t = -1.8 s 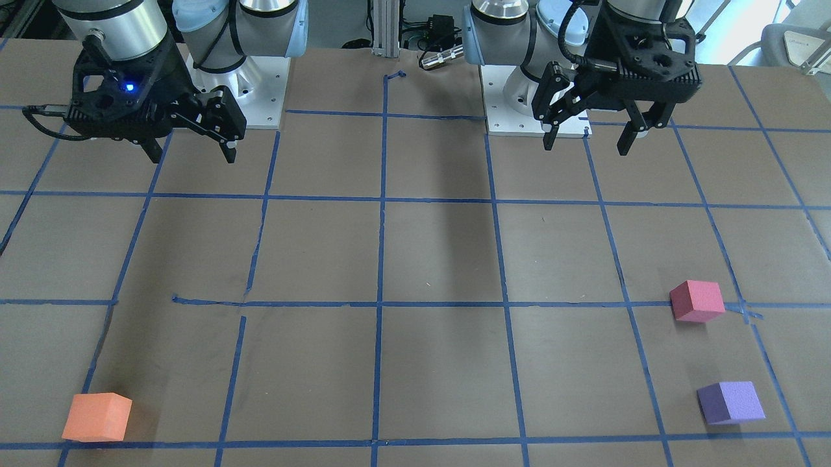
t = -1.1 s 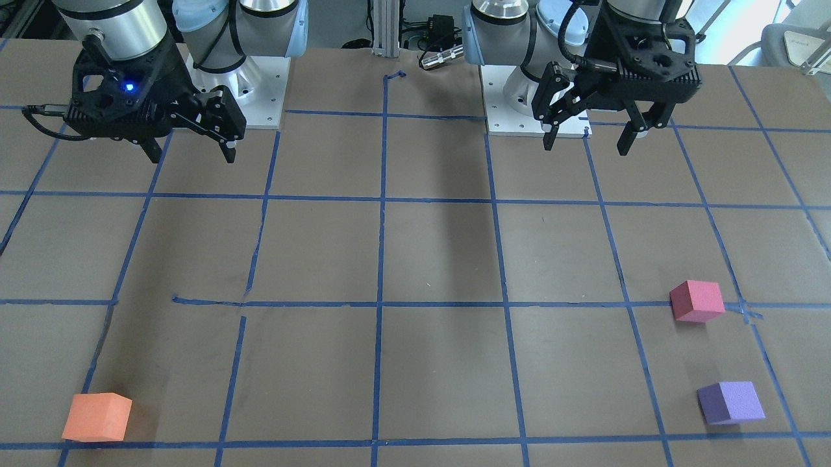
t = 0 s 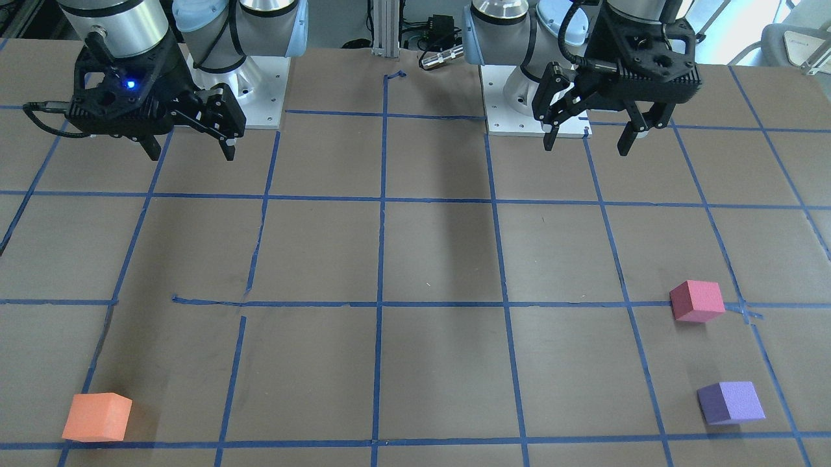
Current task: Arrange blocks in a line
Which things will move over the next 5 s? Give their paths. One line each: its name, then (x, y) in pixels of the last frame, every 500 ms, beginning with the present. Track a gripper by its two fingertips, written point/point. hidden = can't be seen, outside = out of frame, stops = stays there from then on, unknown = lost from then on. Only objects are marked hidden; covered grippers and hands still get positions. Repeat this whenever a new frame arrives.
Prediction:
orange block: (97, 418) (97, 418) (97, 418) (97, 418) (97, 418) (97, 418) (98, 418) (99, 418) (101, 418) (163, 403) (242, 384)
robot's right gripper: (229, 156)/(161, 156) (232, 158)/(164, 159) (230, 172)/(163, 172) (183, 230)/(115, 238) (140, 319)/(72, 329) (129, 377)/(66, 383) (123, 407)/(61, 410) (128, 412)/(69, 416) (131, 412)/(77, 416) (123, 413)/(86, 416) (203, 393)/(166, 394)

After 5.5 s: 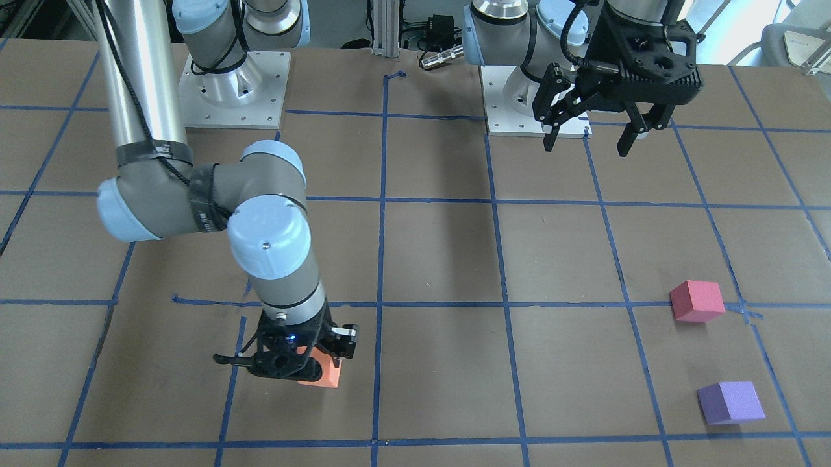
orange block: (319, 366) (368, 353) (399, 344) (399, 342) (400, 341) (400, 341) (400, 341) (400, 341) (403, 342) (460, 351) (516, 361)
robot's left gripper: (617, 152)/(550, 147) (618, 149)/(553, 145) (614, 150)/(551, 146) (612, 155)/(550, 154) (611, 157)/(550, 157) (614, 168)/(551, 166) (549, 246)/(490, 245) (451, 314)/(396, 311) (429, 336)/(378, 333) (416, 341)/(375, 339) (452, 354)/(423, 351)
robot's right gripper: (330, 362)/(297, 359) (402, 347)/(372, 345) (416, 339)/(386, 338) (419, 336)/(374, 334) (407, 317)/(354, 312) (328, 280)/(265, 275) (208, 246)/(139, 244) (189, 239)/(120, 240) (183, 238)/(112, 238) (182, 222)/(110, 222) (178, 222)/(104, 221)

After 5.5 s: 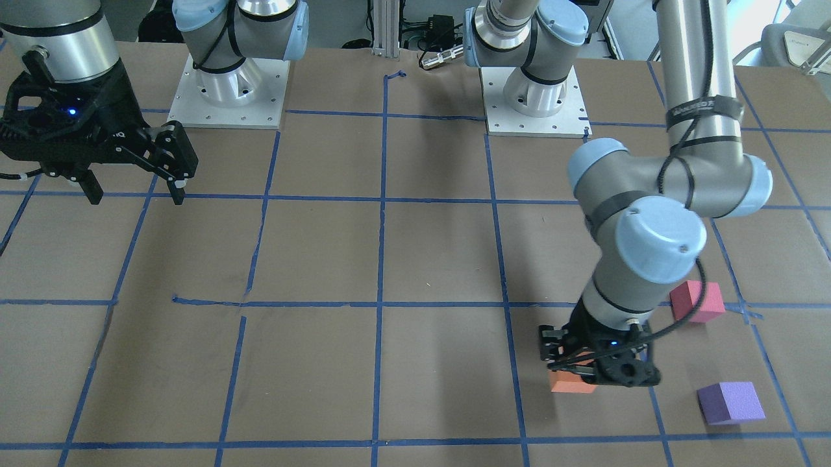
orange block: (571, 370) (706, 353) (722, 349) (724, 346) (723, 344) (718, 343) (712, 343) stops
robot's left gripper: (578, 368)/(547, 366) (716, 352)/(687, 352) (759, 340)/(733, 339) (742, 344)/(718, 342) (730, 346)/(708, 344) (721, 345)/(699, 343) (731, 344)/(696, 341) (754, 309)/(707, 303) (706, 208)/(645, 204) (592, 151)/(525, 144) (590, 149)/(523, 147)
robot's right gripper: (178, 202)/(102, 201) (213, 182)/(141, 187) (228, 171)/(159, 176) (227, 170)/(158, 175) (230, 166)/(162, 172) (229, 162)/(161, 167) (227, 157)/(159, 162) (220, 157)/(150, 161) (220, 156)/(151, 159) (219, 148)/(149, 152) (218, 145)/(148, 148)

